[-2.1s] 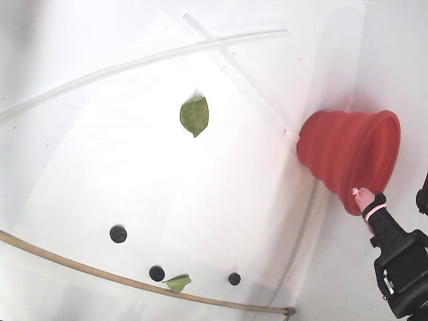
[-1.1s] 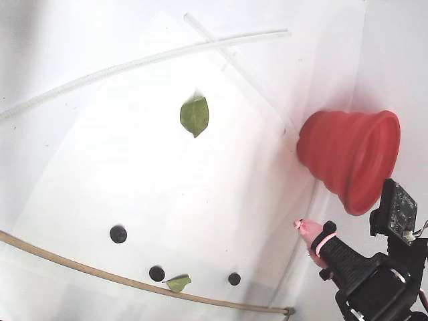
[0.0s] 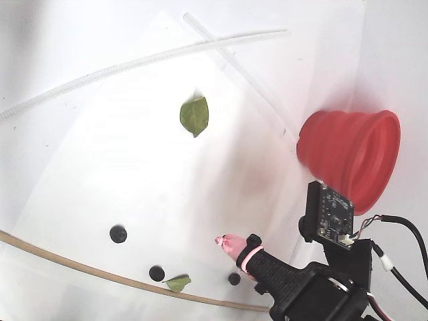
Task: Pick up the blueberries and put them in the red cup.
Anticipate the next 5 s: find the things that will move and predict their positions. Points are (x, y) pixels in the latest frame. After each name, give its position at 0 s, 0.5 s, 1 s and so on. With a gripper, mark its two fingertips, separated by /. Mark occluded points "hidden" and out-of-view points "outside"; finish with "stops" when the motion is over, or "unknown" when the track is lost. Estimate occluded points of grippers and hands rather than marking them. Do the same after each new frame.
black gripper with pink tips: (219, 240)/(239, 264) (183, 246)/(207, 268) (157, 250)/(182, 271) (138, 253)/(164, 272) (122, 252)/(148, 270) (111, 243)/(136, 261) (104, 229)/(128, 249) (97, 225)/(122, 243) (99, 225)/(121, 243) (96, 229)/(118, 246) (93, 233)/(115, 249)

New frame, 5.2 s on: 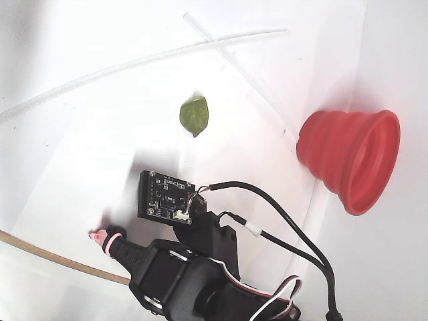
black gripper with pink tips: (92, 235)/(114, 250) (92, 235)/(113, 249) (94, 229)/(114, 242) (98, 230)/(114, 242) (103, 232)/(118, 243) (127, 233)/(141, 245) (162, 235)/(175, 247) (197, 237)/(209, 249) (232, 238)/(242, 251) (265, 238)/(275, 253) (299, 239)/(307, 254)

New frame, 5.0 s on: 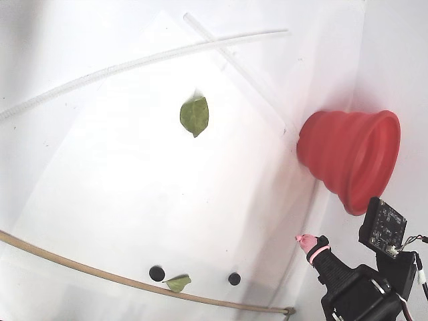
black gripper with pink tips: (299, 239)/(307, 254) (318, 223)/(325, 239) (338, 208)/(343, 225) (357, 193)/(361, 210) (361, 179)/(366, 205) (367, 178)/(372, 205) (360, 193)/(364, 218) (343, 212)/(348, 237) (325, 231)/(331, 255) (291, 257)/(299, 278) (268, 271)/(279, 292)

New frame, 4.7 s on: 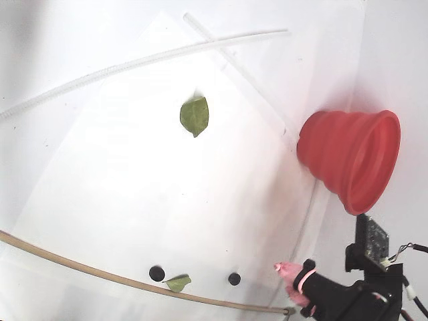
black gripper with pink tips: (278, 267)/(287, 288) (262, 273)/(274, 294) (229, 284)/(245, 304) (212, 282)/(229, 303) (195, 280)/(213, 302) (174, 281)/(193, 301) (164, 272)/(184, 293) (158, 268)/(180, 289) (154, 263)/(176, 286) (146, 263)/(169, 286) (142, 264)/(163, 284)

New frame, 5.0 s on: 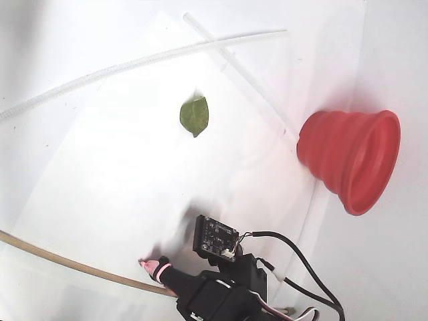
black gripper with pink tips: (142, 264)/(163, 284) (139, 264)/(156, 280) (139, 265)/(154, 278) (144, 268)/(158, 279) (156, 269)/(170, 281) (174, 276)/(187, 288) (207, 264)/(220, 278) (241, 252)/(252, 268) (272, 240)/(282, 257) (299, 226)/(308, 245) (327, 213)/(334, 232)

